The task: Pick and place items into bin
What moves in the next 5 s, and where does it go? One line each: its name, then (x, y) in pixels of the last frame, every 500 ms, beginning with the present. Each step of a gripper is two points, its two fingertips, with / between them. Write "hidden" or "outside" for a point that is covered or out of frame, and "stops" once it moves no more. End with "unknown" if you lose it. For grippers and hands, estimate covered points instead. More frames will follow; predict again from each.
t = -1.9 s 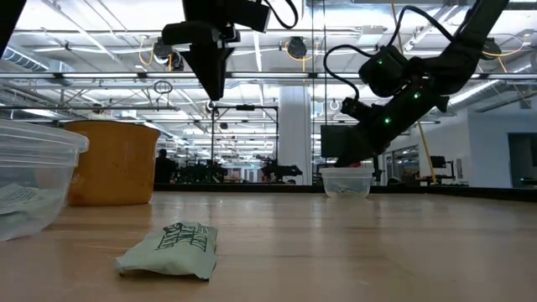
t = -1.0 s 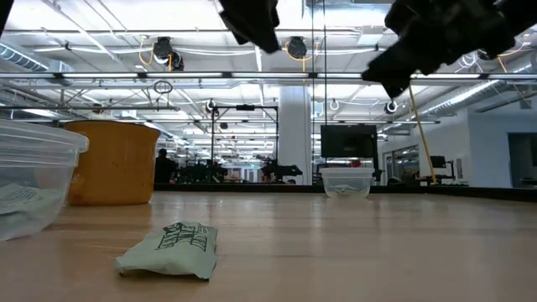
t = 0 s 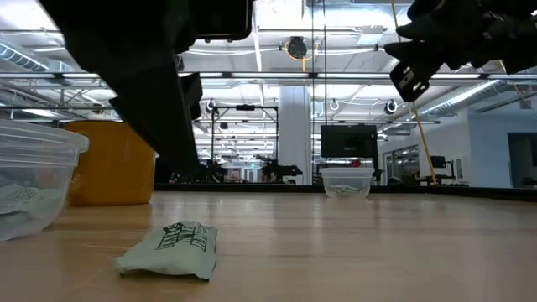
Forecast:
pale green printed packet: (170, 250) (170, 250) (170, 251) (144, 258) hidden hidden hidden (7, 190) stops
robot's left gripper: (199, 166)/(189, 136) (228, 162)/(223, 134) (205, 240)/(186, 225) (159, 247)/(153, 246) outside outside (51, 144)/(32, 131) (190, 7)/outside (235, 27)/(231, 14) (249, 44)/(246, 36) (251, 48)/(248, 40)
robot's right gripper: (397, 37)/(388, 50) (424, 7)/(412, 23) (424, 6)/(412, 22) (424, 7)/(412, 23) (424, 10)/(412, 26) (424, 20)/(413, 36) (423, 33)/(412, 48) (416, 11)/(406, 25) outside outside outside

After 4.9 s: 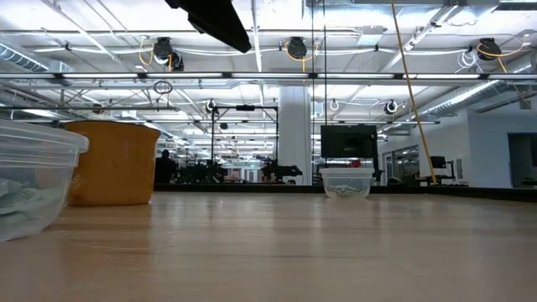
pale green printed packet: hidden (493, 134) (362, 103) (351, 158) (348, 174) (349, 181) stops
robot's left gripper: (251, 47)/(248, 40) (251, 48)/(249, 41) (265, 48)/(266, 41) (268, 51)/(269, 43) (268, 51)/(270, 43) (269, 54)/(270, 49) (161, 3)/outside (115, 9)/outside (129, 48)/(122, 37) (133, 71)/(126, 61) (131, 82)/(124, 73)
robot's right gripper: outside (464, 128)/(464, 128) (357, 97)/(357, 97) (347, 151)/(347, 151) (346, 163)/(348, 163) (334, 89)/(338, 92) (423, 28)/(420, 35) (424, 69)/(422, 76) (416, 69)/(412, 76) (417, 86)/(414, 94) (418, 96)/(414, 102)

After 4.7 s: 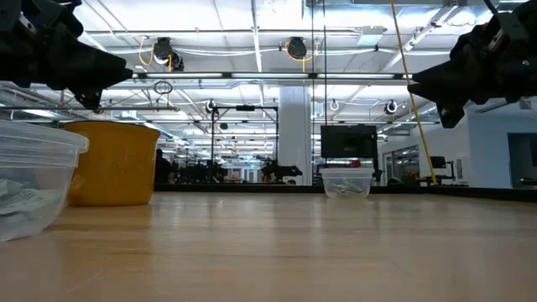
robot's left gripper: (131, 71)/(124, 61) (128, 94)/(122, 87) (127, 101)/(120, 95) stops
robot's right gripper: (418, 94)/(414, 101) (416, 87)/(413, 94) (416, 80)/(412, 88) stops

